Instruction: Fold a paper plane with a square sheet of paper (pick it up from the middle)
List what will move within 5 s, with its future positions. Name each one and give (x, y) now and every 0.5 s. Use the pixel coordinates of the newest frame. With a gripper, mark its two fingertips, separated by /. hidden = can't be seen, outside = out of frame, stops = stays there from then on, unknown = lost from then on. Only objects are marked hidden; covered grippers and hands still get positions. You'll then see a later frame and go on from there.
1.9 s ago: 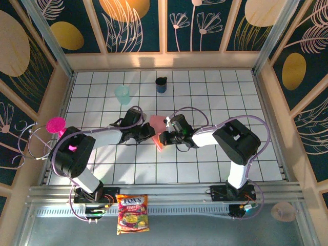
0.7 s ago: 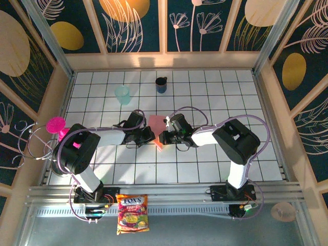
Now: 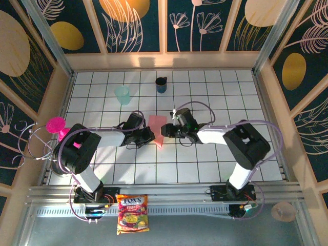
robot's left gripper: (153, 139)/(154, 138) (156, 138)/(156, 137) (156, 137)/(156, 137) (156, 138)/(157, 137) (156, 138)/(157, 137) (156, 138)/(156, 138) (156, 138)/(156, 138) (156, 139)/(156, 138) (159, 128)/(160, 127) (161, 135)/(161, 135) (159, 136)/(160, 136)
robot's right gripper: (161, 131)/(166, 131) (164, 129)/(166, 129) (159, 137)/(160, 137) (160, 142)/(160, 142) (160, 143)/(160, 143) (160, 147)/(161, 147) (164, 147)/(165, 147) (160, 142)/(160, 142) (161, 143)/(161, 143) stops

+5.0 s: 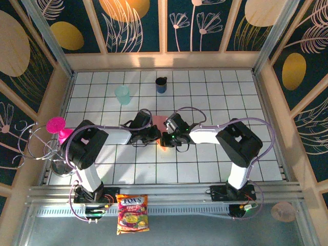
robot's left gripper: (159, 136)/(160, 136) (151, 130)/(151, 130) (145, 127)/(145, 127) (156, 130)/(156, 130) (155, 136)/(156, 135) (142, 129)/(143, 129) (144, 131)/(148, 128) (148, 135)/(153, 131) (151, 134)/(154, 131) (153, 133)/(156, 130) (151, 130)/(153, 128)
robot's right gripper: (162, 144)/(162, 144) (162, 143)/(162, 143) (162, 143)/(162, 143) (162, 143)/(162, 143) (162, 143)/(162, 143) (162, 142)/(162, 142) (157, 131)/(161, 132) (159, 134)/(162, 135) (160, 135)/(163, 136) stops

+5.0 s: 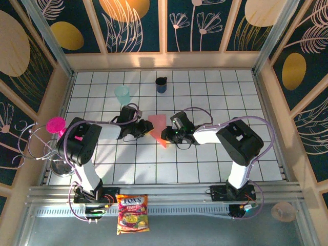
pink folded paper: (157, 129) (157, 129) (154, 125) (153, 124) (152, 124) (150, 123) (149, 123) (148, 122) (150, 125) (152, 127) (154, 130)
robot's left gripper: (151, 130)/(153, 128) (152, 131)/(153, 130) (150, 123)/(150, 123) (149, 123)/(149, 123) (149, 123)/(149, 123) (149, 124)/(149, 123) (149, 123)/(150, 122) (148, 123)/(150, 122) (137, 120)/(143, 115) (132, 118)/(138, 113) (138, 124)/(143, 119)
robot's right gripper: (162, 136)/(164, 137) (161, 136)/(164, 137) (159, 132)/(165, 131) (153, 133)/(159, 131) (154, 134)/(159, 132) (156, 133)/(162, 131) (158, 133)/(162, 131) (159, 133)/(160, 132) (160, 139)/(160, 139) (158, 140)/(158, 140) (161, 138)/(162, 138)

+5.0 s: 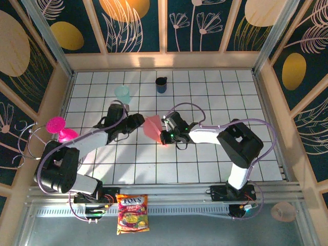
robot's left gripper: (138, 124)/(144, 120) (148, 133)/(152, 130) (150, 131)/(154, 128) (151, 133)/(156, 130) (150, 133)/(156, 130) (150, 132)/(156, 129) stops

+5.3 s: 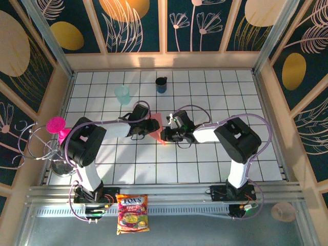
robot's left gripper: (151, 130)/(156, 127) (147, 122)/(154, 120) (153, 132)/(155, 131) (156, 132)/(158, 131) stops
robot's right gripper: (160, 137)/(161, 137) (161, 141)/(161, 141) (161, 142)/(161, 142) (161, 142)/(161, 142) (160, 141)/(161, 142) (163, 140)/(166, 140) (160, 141)/(162, 141) (161, 143)/(163, 143) (162, 144)/(163, 144) (161, 135)/(162, 136) (159, 140)/(159, 141)

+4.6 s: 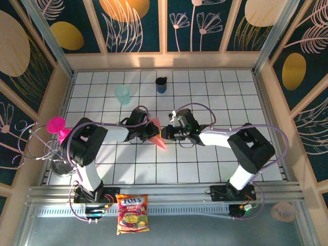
robot's left gripper: (157, 133)/(158, 133) (157, 133)/(158, 133) (157, 133)/(158, 133) (157, 133)/(158, 133) (157, 133)/(158, 133) (157, 133)/(158, 133) (157, 135)/(158, 135) (158, 136)/(158, 136) (153, 129)/(153, 129) (144, 120)/(145, 120) (134, 111)/(136, 111)
robot's right gripper: (160, 134)/(161, 134) (159, 141)/(160, 141) (159, 143)/(160, 143) (166, 153)/(167, 153) (159, 141)/(160, 141) (160, 142)/(160, 142) (160, 142)/(160, 142) (160, 142)/(160, 142) (160, 143)/(160, 143) (160, 142)/(160, 142) (159, 139)/(160, 139)

